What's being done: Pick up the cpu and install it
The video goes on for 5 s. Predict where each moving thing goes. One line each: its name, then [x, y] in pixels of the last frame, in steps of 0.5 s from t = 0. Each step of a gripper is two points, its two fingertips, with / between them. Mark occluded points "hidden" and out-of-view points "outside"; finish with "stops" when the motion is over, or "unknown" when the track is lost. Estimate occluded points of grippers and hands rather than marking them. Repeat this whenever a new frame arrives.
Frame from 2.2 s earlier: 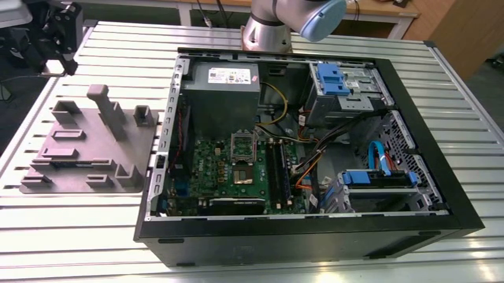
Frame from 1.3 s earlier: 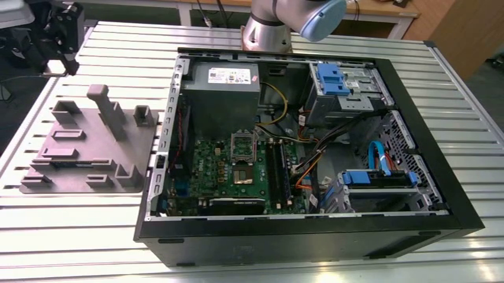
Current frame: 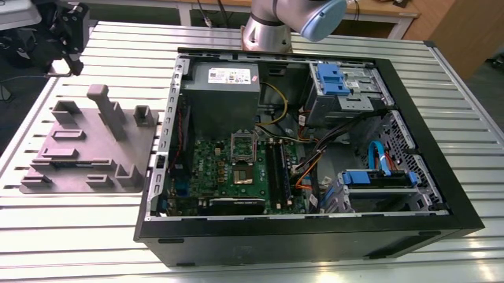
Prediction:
square silver CPU: [59, 68] [59, 68] [60, 68] [62, 68] [64, 68] [65, 68] [66, 68] [67, 68] stops
gripper: [79, 78]/[52, 78] [79, 78]/[53, 78] [80, 78]/[53, 78] [82, 78]/[55, 78] [83, 78]/[56, 78] [84, 78]/[57, 78] [85, 78]/[58, 78] [86, 78]/[59, 78] stops

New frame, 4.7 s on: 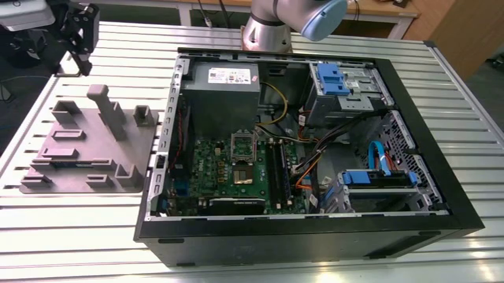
square silver CPU: [69, 69] [71, 69] [72, 69] [73, 69] [74, 69] [75, 69] [76, 69] [77, 69] stops
gripper: [88, 78]/[61, 78] [90, 78]/[63, 78] [91, 78]/[64, 78] [92, 78]/[65, 78] [93, 78]/[67, 78] [94, 78]/[68, 78] [95, 78]/[69, 78] [96, 78]/[70, 78] [97, 78]/[70, 78] stops

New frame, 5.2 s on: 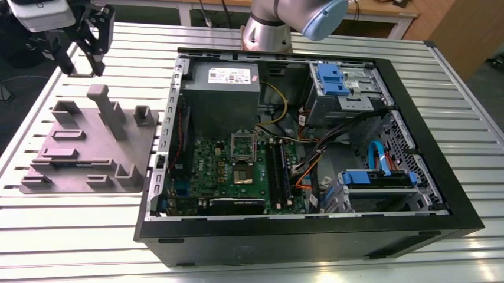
square silver CPU: [81, 69] [82, 69] [83, 69] [85, 70] [85, 70] [86, 70] [86, 70] [87, 70] [89, 70] [91, 70] [93, 70]

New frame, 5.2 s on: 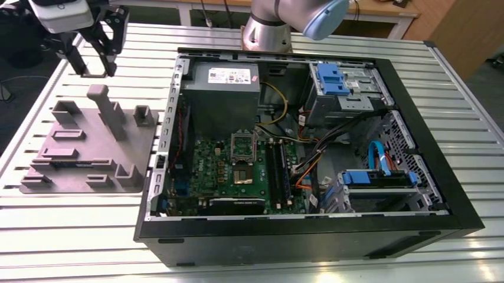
square silver CPU: [94, 70] [99, 71] [103, 71] [105, 72] [111, 72] [117, 72] [123, 72] [130, 72] [136, 73] [142, 73] [148, 73]
gripper: [112, 78]/[85, 78] [119, 78]/[92, 78] [121, 79]/[94, 78] [122, 80]/[96, 79] [127, 80]/[101, 79] [134, 80]/[108, 79] [139, 80]/[113, 79] [146, 80]/[120, 79] [152, 80]/[126, 79] [158, 80]/[132, 80] [164, 80]/[138, 80]

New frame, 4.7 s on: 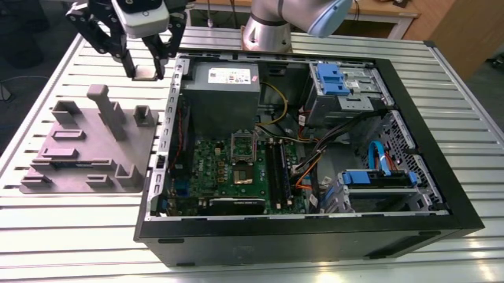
square silver CPU: [145, 73] [151, 73] [156, 73] [161, 73] [166, 74] [171, 74] [175, 74] [178, 74] [179, 74] [180, 74] [184, 74]
gripper: [160, 80]/[135, 80] [166, 80]/[141, 80] [171, 80]/[146, 80] [176, 80]/[151, 80] [181, 80]/[156, 80] [185, 81]/[160, 80] [190, 81]/[165, 80] [192, 81]/[167, 80] [193, 81]/[167, 80] [193, 81]/[168, 80] [197, 81]/[172, 80]

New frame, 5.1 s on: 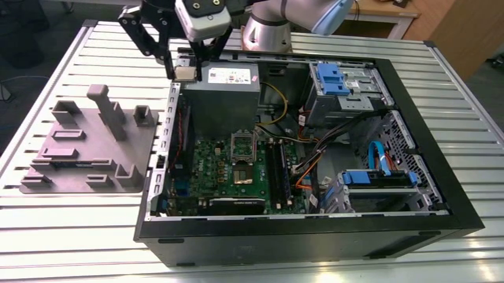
square silver CPU: [185, 74] [190, 74] [194, 75] [200, 75] [203, 75] [204, 75] [207, 77] [212, 79] [218, 79] stops
gripper: [198, 81]/[174, 80] [205, 81]/[180, 80] [208, 81]/[183, 80] [213, 81]/[189, 80] [217, 81]/[192, 80] [218, 81]/[193, 80] [219, 82]/[194, 82] [228, 85]/[203, 84] [232, 85]/[207, 84] stops

